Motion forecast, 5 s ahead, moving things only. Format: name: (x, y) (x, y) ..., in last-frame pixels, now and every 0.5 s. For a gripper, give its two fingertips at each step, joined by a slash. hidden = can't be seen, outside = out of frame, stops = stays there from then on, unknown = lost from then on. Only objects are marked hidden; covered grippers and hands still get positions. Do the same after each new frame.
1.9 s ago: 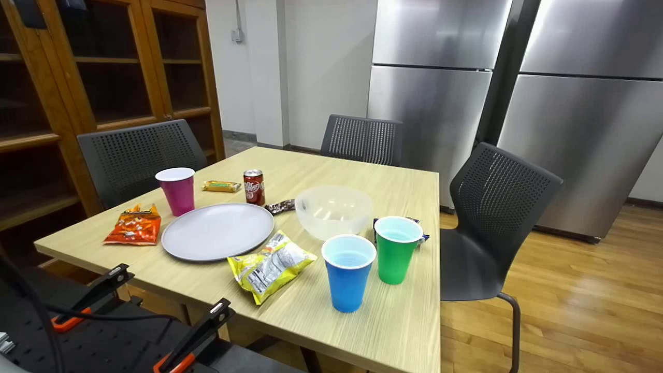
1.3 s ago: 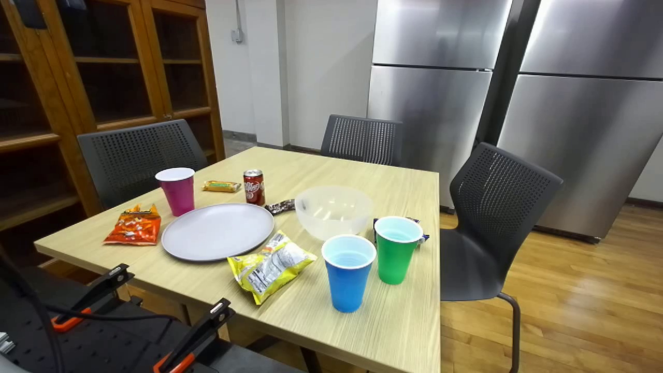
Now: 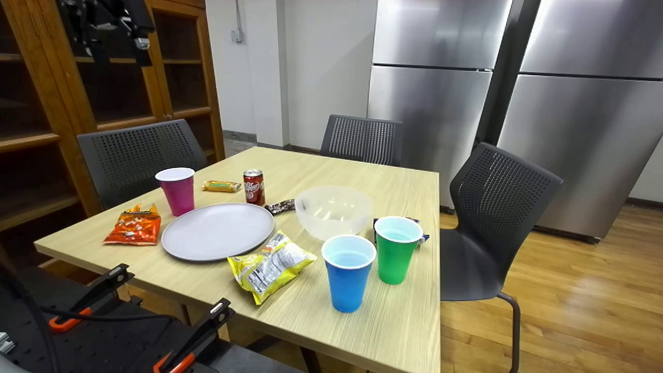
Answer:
gripper: (148, 65)/(109, 71) (161, 87)/(124, 90) (168, 105)/(133, 106) (169, 108)/(134, 109) (169, 109)/(134, 109) (179, 120)/(145, 119) (195, 137)/(164, 135) (195, 149)/(164, 146) (196, 158)/(167, 156) (202, 169)/(173, 167) (203, 175)/(175, 174)

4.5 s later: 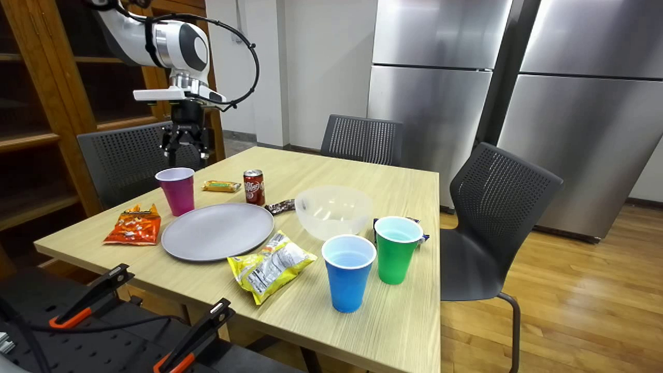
magenta plastic cup: (177, 191) (177, 191) (177, 191) (177, 191) (180, 190) (178, 187) (176, 179) (184, 175) (198, 178) (206, 183) (208, 191)
gripper: (201, 168)/(173, 167) (203, 175)/(175, 174) (204, 178)/(175, 176) (211, 181)/(184, 179) (209, 188)/(189, 186) (194, 187)/(191, 187) (188, 175)/(187, 175) (196, 170)/(195, 170) (211, 175)/(210, 175) (218, 182)/(218, 182) (219, 190)/(218, 190)

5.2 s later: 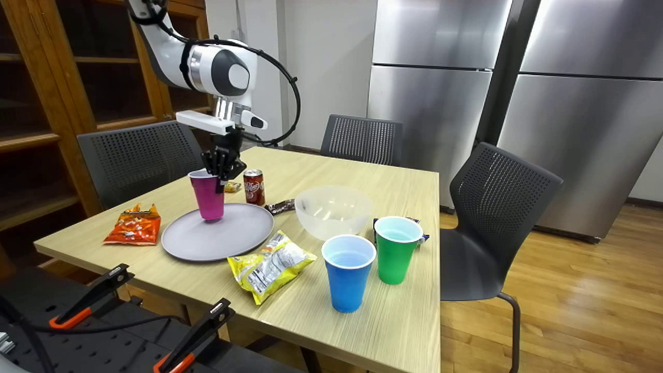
gripper: (219, 193)/(218, 193) (225, 195)/(212, 190) (226, 185)/(199, 177) (211, 170)/(181, 163) (191, 160)/(160, 155) (184, 160)/(153, 156) (184, 161)/(152, 156) (181, 164)/(150, 159) (171, 174)/(141, 166) (165, 182)/(137, 172) (157, 193)/(133, 182)

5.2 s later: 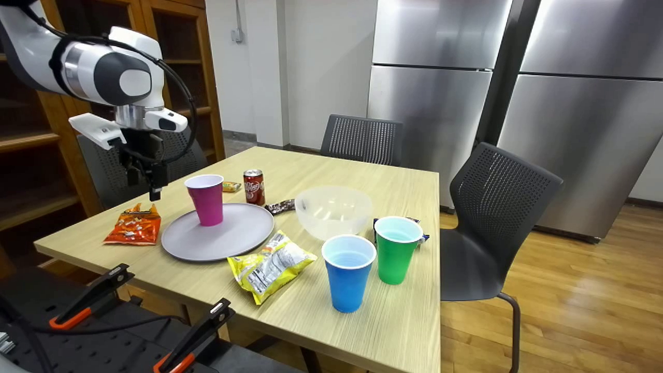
orange snack bag: (135, 227) (135, 227) (135, 227) (135, 227) (135, 227) (135, 227) (132, 228) (128, 228) (122, 208) (132, 181) (148, 154)
gripper: (155, 198)/(133, 185) (146, 209)/(127, 194) (142, 216)/(126, 200) (143, 221)/(130, 203) (146, 223)/(135, 205) (146, 223)/(140, 212) (143, 218)/(143, 217) (134, 217)/(134, 216) (128, 198)/(128, 198) (135, 170)/(135, 170) (149, 141)/(149, 141)

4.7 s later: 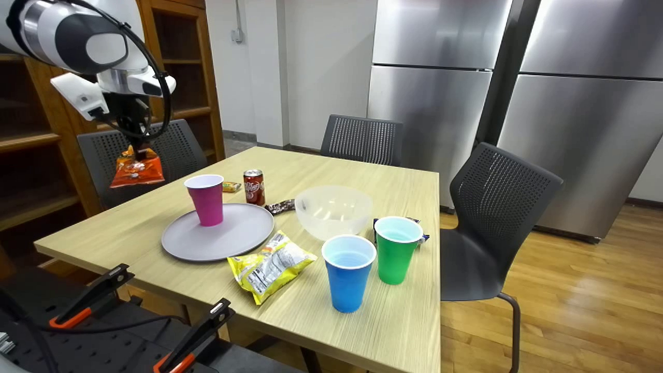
orange snack bag: (138, 169) (156, 142) (172, 128) (187, 122) (206, 121) (230, 122) (255, 124) (285, 134) (304, 149) (316, 162) (323, 177)
gripper: (141, 157)/(141, 157) (157, 129)/(157, 129) (173, 114)/(172, 114) (186, 107)/(186, 107) (204, 107)/(204, 107) (228, 107)/(228, 107) (255, 110)/(255, 110) (288, 122)/(288, 122) (309, 138)/(308, 138) (320, 151)/(320, 151) (327, 167)/(326, 166)

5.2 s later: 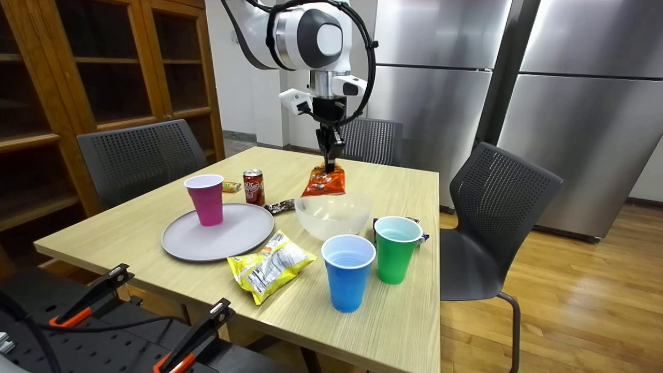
orange snack bag: (325, 182) (328, 192) (330, 198) (330, 203) (330, 209) stops
gripper: (330, 172)/(329, 172) (334, 183)/(334, 183) (335, 192)/(335, 192) (334, 200)/(334, 200) (334, 205)/(334, 205) (339, 205)/(333, 198) (344, 187)/(332, 176) (344, 186)/(332, 175) (344, 187)/(332, 176) (354, 185)/(341, 173) (373, 183)/(360, 170)

